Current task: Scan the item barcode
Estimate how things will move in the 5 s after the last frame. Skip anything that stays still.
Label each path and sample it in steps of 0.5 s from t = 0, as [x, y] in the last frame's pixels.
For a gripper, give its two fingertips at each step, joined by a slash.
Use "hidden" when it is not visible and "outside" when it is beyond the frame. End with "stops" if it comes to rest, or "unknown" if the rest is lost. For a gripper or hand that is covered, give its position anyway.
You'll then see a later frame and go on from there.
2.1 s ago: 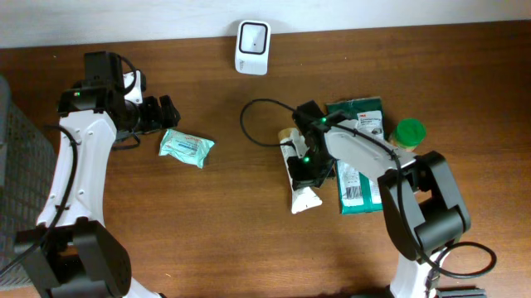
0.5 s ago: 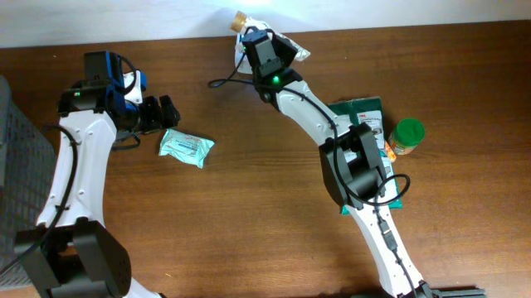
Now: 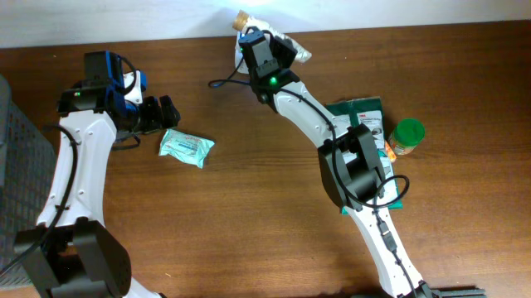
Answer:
white tube with tan cap: [272, 38] [303, 84] [337, 134] [352, 159] stops
small teal wipes packet: [186, 147] [186, 147] [186, 147] [186, 147] [186, 147] [192, 147] [225, 148] [251, 148] [245, 150] [224, 158] [224, 160]
flat green and white 3M package: [363, 156] [363, 156] [373, 155] [380, 155] stops
jar with green lid: [407, 137] [407, 137] hidden hidden [418, 137] stops
robot's left gripper: [135, 129]/[174, 117] [135, 129]/[174, 117] [135, 129]/[174, 117] [135, 129]/[174, 117] [135, 129]/[174, 117] [141, 114]/[141, 114] [177, 155]/[177, 155] [210, 149]/[210, 149] [211, 142]/[211, 142] [179, 135]/[179, 135] [155, 132]/[156, 132]
robot's right gripper: [286, 44]/[286, 44] [304, 97]/[304, 97] [327, 173]/[328, 173] [329, 140]/[349, 141] [253, 132]/[263, 133] [254, 130]/[267, 131] [254, 130]/[269, 131] [260, 130]/[274, 131] [259, 131]/[271, 134] [228, 142]/[240, 144] [207, 186]/[221, 183]

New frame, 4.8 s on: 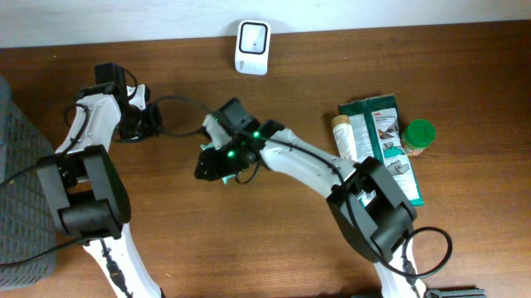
small teal wipes packet: [223, 161] [226, 159] [231, 157] [236, 155] [241, 152] [244, 149] [246, 147] [243, 150] [255, 142] [267, 135] [261, 151]
robot's left gripper: [157, 131]/[157, 131] [173, 137]/[173, 137] [198, 139]/[198, 139] [215, 156]/[215, 156] [187, 136]/[195, 132] [182, 136]/[182, 136] [217, 145]/[217, 145] [218, 149]/[218, 149] [179, 131]/[179, 131] [162, 134]/[169, 130] [151, 138]/[171, 127]
robot's right gripper: [197, 174]/[209, 171] [238, 156]/[252, 155] [239, 152]/[252, 153] [239, 156]/[248, 158] [250, 141]/[250, 141] [270, 123]/[288, 122] [256, 137]/[271, 139] [246, 146]/[255, 147] [262, 126]/[263, 126] [272, 132]/[275, 129] [265, 132]/[272, 129]

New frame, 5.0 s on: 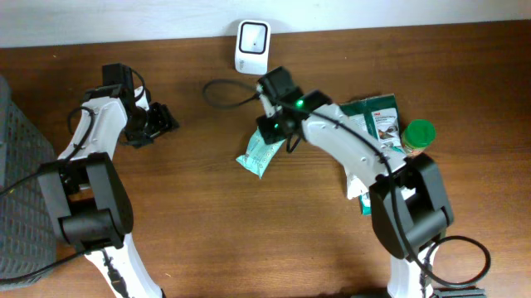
small teal wipes packet: [261, 151] [260, 152] [262, 153] [263, 154] [263, 154] [263, 154] [260, 144] [259, 137] [260, 135] [261, 136] [253, 141]
robot's left gripper: [151, 138]/[171, 127] [153, 137]/[170, 128] [152, 136]/[170, 127] [147, 137]/[165, 127] [147, 137]/[165, 127] [131, 124]/[163, 108] stops
robot's right gripper: [265, 132]/[272, 129] [248, 154]/[248, 154] [246, 154]/[247, 154] [247, 161]/[247, 161] [244, 147]/[251, 143] [235, 131]/[242, 128] [280, 124]/[296, 123] [256, 166]/[260, 166] [271, 152]/[278, 151] [272, 127]/[289, 128] [254, 135]/[264, 137]

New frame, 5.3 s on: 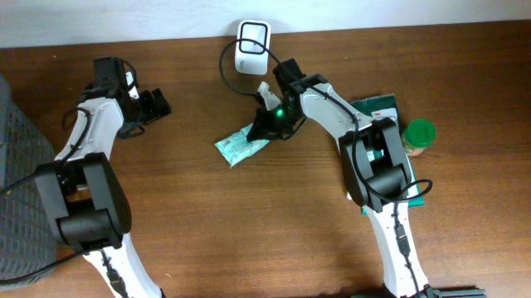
small teal wipes packet: [242, 145] [257, 93] [257, 11] [256, 9] [259, 21] [301, 77] [383, 141] [381, 146] stops
robot's right gripper: [250, 139]/[251, 139] [270, 80]/[271, 80] outside [251, 8]/[251, 8] [254, 13]/[254, 13] [328, 70]/[329, 70] [390, 130]/[401, 132] [377, 121]/[426, 120] [425, 142]/[488, 143] [383, 155]/[431, 152] [360, 181]/[401, 174]

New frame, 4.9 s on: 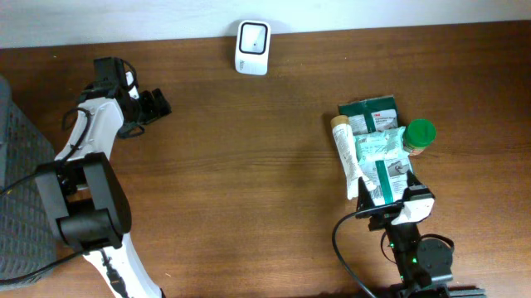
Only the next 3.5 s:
robot's left gripper: [130, 124]/[162, 108] [130, 124]/[162, 108] [172, 68]/[216, 62] [127, 137]/[175, 127] [126, 193]/[175, 193] stops

